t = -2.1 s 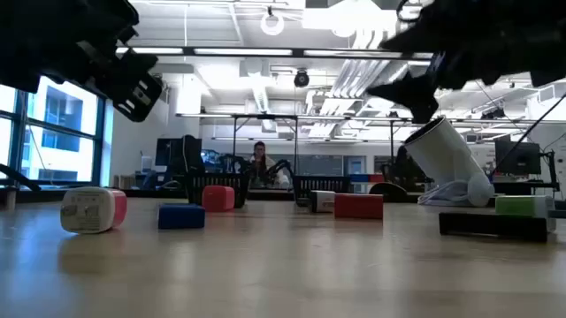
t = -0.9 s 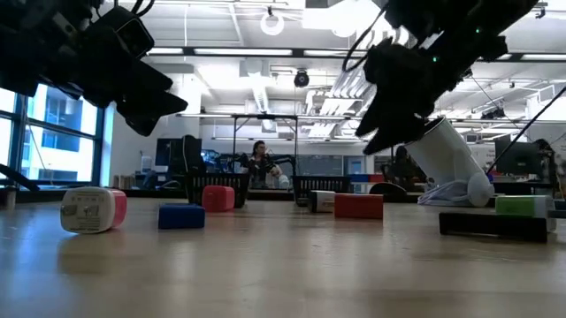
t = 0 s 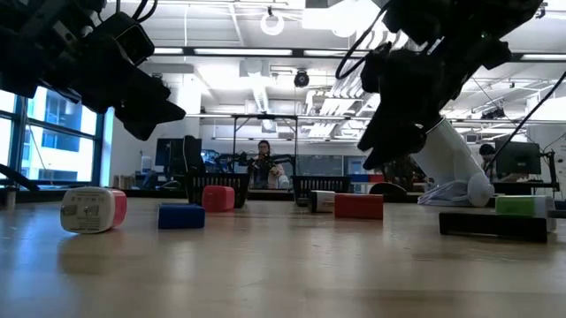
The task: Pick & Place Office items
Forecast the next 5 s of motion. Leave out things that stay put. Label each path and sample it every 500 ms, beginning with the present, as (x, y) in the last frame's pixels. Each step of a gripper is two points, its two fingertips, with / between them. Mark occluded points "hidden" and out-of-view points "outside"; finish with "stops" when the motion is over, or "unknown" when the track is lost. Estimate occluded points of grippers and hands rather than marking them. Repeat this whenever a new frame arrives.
red rectangular block: (358, 207) (358, 207) (357, 207) (357, 207) (356, 206) (346, 197) (312, 160) (282, 118) (254, 74) (253, 65) (253, 59)
robot's left gripper: (183, 114)/(169, 94) (183, 117)/(169, 98) (187, 116)/(174, 97) (189, 112)/(175, 93) (189, 112)/(175, 93) (189, 112)/(176, 93) (193, 114)/(183, 98) (211, 103)/(207, 88) (227, 99)/(224, 84) (236, 78)/(233, 62) (237, 64)/(231, 46)
robot's right gripper: (360, 153)/(366, 171) (353, 179)/(359, 191) (353, 191)/(359, 202) (351, 202)/(357, 210) (354, 222)/(358, 225) (345, 215)/(348, 220) (308, 169)/(311, 182) (257, 89)/(260, 107) (246, 66)/(249, 84) (243, 55)/(247, 74) (245, 61)/(248, 79)

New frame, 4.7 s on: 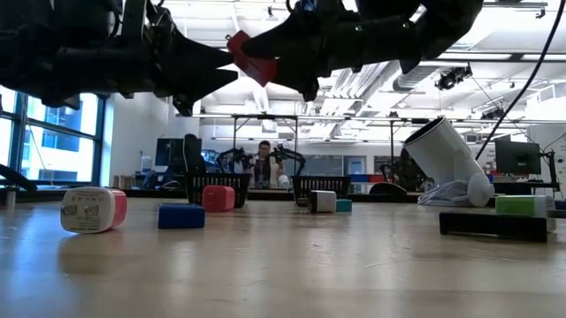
red rectangular block: (253, 58) (254, 60) (256, 64) (252, 57) (253, 61) (255, 63) (256, 77) (253, 102) (244, 125) (232, 147) (222, 164)
robot's left gripper: (238, 72)/(234, 55) (236, 57)/(229, 39) (244, 67)/(240, 41) (248, 64)/(246, 38) (250, 68)/(249, 46) (251, 66)/(249, 47) (252, 79)/(251, 63) (250, 98)/(253, 89) (237, 115)/(245, 114) (220, 132)/(230, 136) (216, 151)/(226, 153)
robot's right gripper: (243, 54)/(246, 73) (244, 61)/(248, 79) (244, 57)/(248, 76) (242, 45)/(244, 66) (242, 47)/(244, 67) (242, 47)/(245, 67) (239, 43)/(250, 80) (252, 97)/(266, 121) (281, 145)/(293, 161) (293, 158)/(305, 169) (292, 158)/(305, 169)

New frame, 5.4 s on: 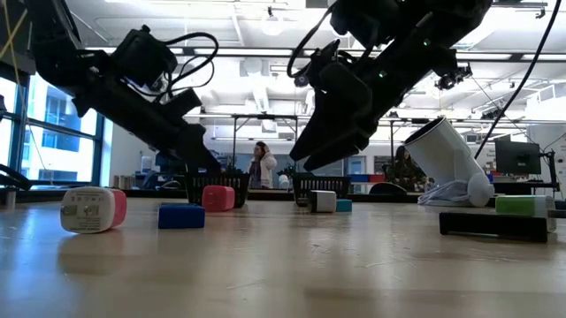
robot's left gripper: (209, 165)/(219, 167) (212, 166)/(220, 168) (208, 166)/(221, 167) (230, 151)/(239, 142) (238, 139)/(239, 122) (232, 111)/(218, 81) (225, 106)/(213, 77) (226, 106)/(213, 77) (227, 104)/(214, 75) (224, 126)/(216, 105) (224, 126)/(215, 105)
robot's right gripper: (292, 158)/(305, 169) (290, 155)/(303, 168) (289, 154)/(302, 166) (286, 153)/(301, 164) (282, 148)/(297, 159) (271, 124)/(284, 146) (254, 65)/(260, 102) (254, 68)/(260, 101) (253, 66)/(258, 96) (304, 170)/(311, 171) (313, 183)/(319, 180)

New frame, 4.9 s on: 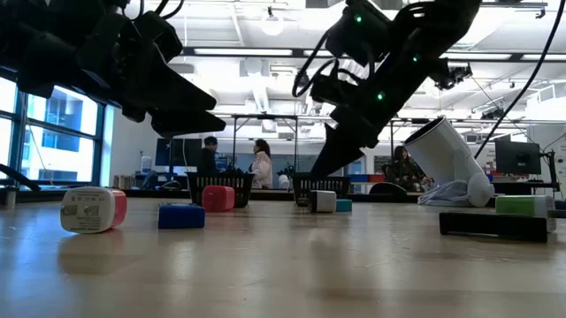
white and black charger: (323, 201) (323, 201) (322, 201) (319, 201) (313, 201) (308, 201) (303, 201) stops
robot's left gripper: (224, 126)/(215, 105) (224, 127)/(215, 106) (225, 126)/(217, 108) (222, 122)/(227, 121) (212, 116)/(225, 124) (212, 120)/(226, 128) (217, 123)/(230, 128) (217, 131)/(229, 135) stops
robot's right gripper: (310, 180)/(316, 177) (317, 189)/(322, 187) (317, 206)/(321, 202) (318, 206)/(321, 202) (304, 194)/(306, 193) (298, 187)/(299, 187) (291, 180)/(293, 179) (289, 180)/(295, 179) (289, 180)/(294, 182) (289, 209)/(295, 207) (292, 210)/(295, 209)

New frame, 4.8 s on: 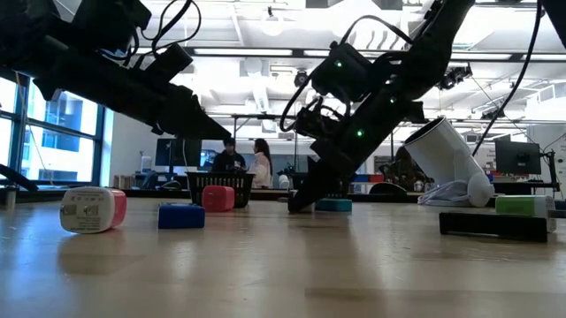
white and black charger: (302, 201) (302, 201) (286, 187) (273, 167) (260, 147) (256, 134) (256, 131) (261, 144) (258, 135) (243, 134) (240, 132)
robot's left gripper: (219, 134)/(230, 136) (219, 134)/(230, 136) (222, 148)/(232, 147) (230, 150)/(240, 145) (240, 140)/(246, 130) (244, 137)/(248, 124) (247, 133)/(249, 118) (244, 139)/(247, 130) (241, 147)/(243, 136) (240, 136)/(235, 119) (241, 128)/(234, 108)
robot's right gripper: (292, 210)/(295, 209) (292, 210)/(295, 210) (274, 191)/(277, 193) (256, 165)/(259, 168) (248, 148)/(251, 153) (243, 133)/(244, 139) (241, 129)/(243, 135) (261, 163)/(265, 165) (250, 131)/(253, 135) (228, 134)/(233, 138) (228, 131)/(233, 135)

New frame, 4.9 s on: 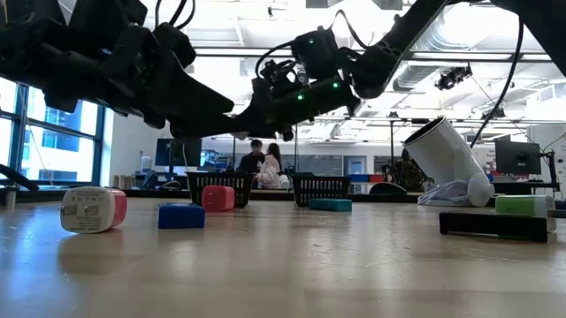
white and black charger: (241, 127) (239, 151) (238, 158) (238, 159) (238, 160) hidden hidden hidden hidden hidden hidden
robot's left gripper: (241, 128)/(234, 109) (241, 126)/(234, 106) (241, 126)/(235, 106) (241, 126)/(235, 106) (241, 126)/(235, 106) (241, 127)/(234, 108) (237, 138)/(231, 121) (233, 152)/(229, 139) stops
robot's right gripper: (227, 128)/(232, 132) (228, 150)/(233, 154) (228, 159)/(233, 163) (228, 158)/(233, 164) (227, 157)/(234, 163) (226, 157)/(239, 167) (242, 141)/(252, 149) (282, 157)/(289, 159) (307, 171)/(315, 171) (320, 178)/(330, 178) (320, 185)/(332, 188)

